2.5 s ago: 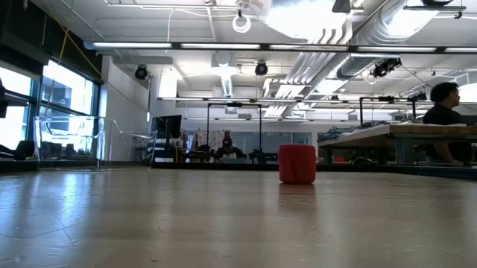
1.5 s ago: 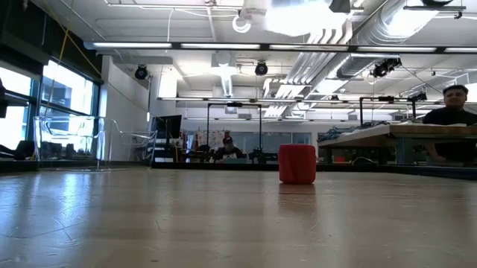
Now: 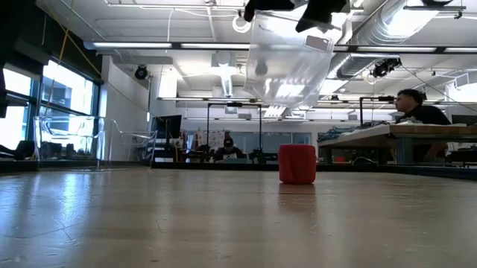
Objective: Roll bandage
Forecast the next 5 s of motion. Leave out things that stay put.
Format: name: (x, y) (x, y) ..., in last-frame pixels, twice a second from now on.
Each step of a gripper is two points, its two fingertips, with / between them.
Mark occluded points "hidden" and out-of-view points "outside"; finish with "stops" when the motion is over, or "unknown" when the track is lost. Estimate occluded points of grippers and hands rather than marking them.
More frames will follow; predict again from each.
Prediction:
clear plastic zip bag: (289, 58) (287, 57) (286, 56) (285, 55) (286, 57) (286, 59) (287, 64) (275, 75) (272, 76) (250, 85) (223, 96)
left gripper: (294, 7)/(291, 6) (287, 18)/(289, 11) (280, 28)/(288, 16) (278, 28)/(289, 13) (274, 33)/(281, 22) (272, 32)/(277, 23) (270, 35)/(269, 30) (262, 45)/(261, 41) (266, 42)/(265, 37) (246, 51)/(246, 46) (220, 63)/(221, 58)
right gripper: (297, 29)/(300, 31) (294, 26)/(297, 29) (292, 24)/(294, 27) (291, 21)/(294, 24) (291, 21)/(293, 24) (291, 23)/(293, 26) (292, 25)/(295, 29) (287, 13)/(290, 16) (282, 41)/(285, 44) (288, 50)/(292, 52) (298, 55)/(301, 55)

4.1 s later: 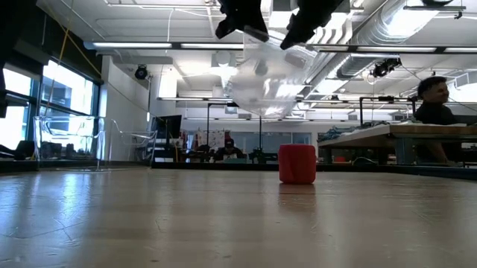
clear plastic zip bag: (271, 76) (245, 87) (218, 98) (192, 109) (184, 117) (177, 123) (175, 123) (213, 101) (271, 60) (286, 44) (274, 45)
left gripper: (267, 41)/(266, 36) (241, 53)/(241, 49) (215, 65)/(216, 61) (189, 77)/(192, 73) (176, 85)/(180, 81) (165, 91)/(170, 87) (164, 91)/(169, 87) (194, 61)/(198, 56) outside outside outside
right gripper: (281, 46)/(284, 49) (290, 51)/(293, 52) (299, 56)/(303, 56) (309, 61)/(312, 59) (306, 107)/(309, 108) (304, 144)/(307, 147) (301, 140)/(304, 145) outside outside outside outside

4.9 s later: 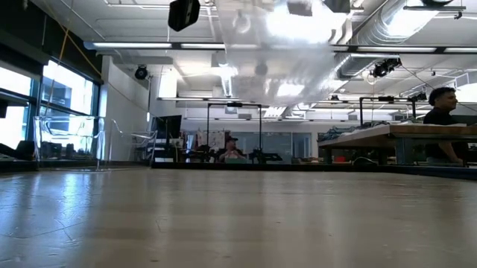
red bandage roll: hidden hidden (278, 10) (266, 8) (251, 6) (245, 2) hidden hidden hidden hidden hidden
clear plastic zip bag: (278, 45) (257, 44) (235, 43) (231, 24) (227, 10) (228, 8) (208, 5) (198, 3) hidden hidden hidden
right gripper: outside outside (283, 7)/(291, 14) (273, 4)/(280, 12) outside outside outside outside outside outside outside

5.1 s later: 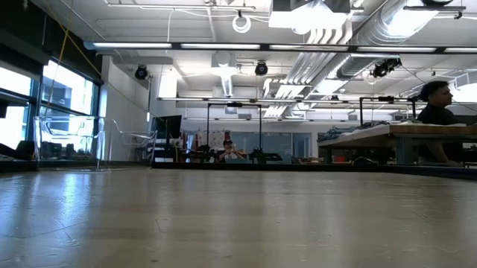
red bandage roll: hidden hidden (214, 57) (221, 129) (214, 165) (213, 167) (217, 165) (264, 142) (250, 73) (295, 161) (320, 170)
clear plastic zip bag: hidden hidden (213, 37) (222, 93) (236, 176) (235, 176) (233, 167) (250, 106) (242, 48) (332, 121) (361, 190)
right gripper: outside outside outside outside outside (362, 104)/(423, 92) (314, 179)/(346, 184) (302, 86)/(306, 89) outside outside outside

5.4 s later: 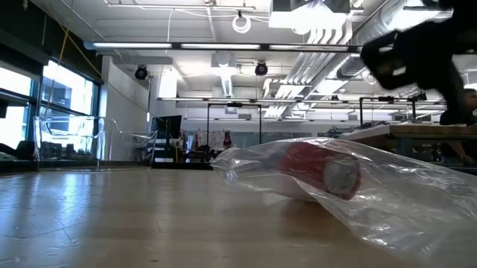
red bandage roll: (320, 170) (342, 159) (339, 91) (314, 10) hidden (240, 16) hidden hidden hidden hidden hidden
clear plastic zip bag: (361, 190) (355, 155) (330, 68) (298, 7) (268, 2) (255, 10) (278, 4) hidden hidden hidden hidden
right gripper: (461, 119)/(476, 112) (445, 150)/(449, 154) (402, 69)/(408, 72) outside outside outside outside outside outside outside outside

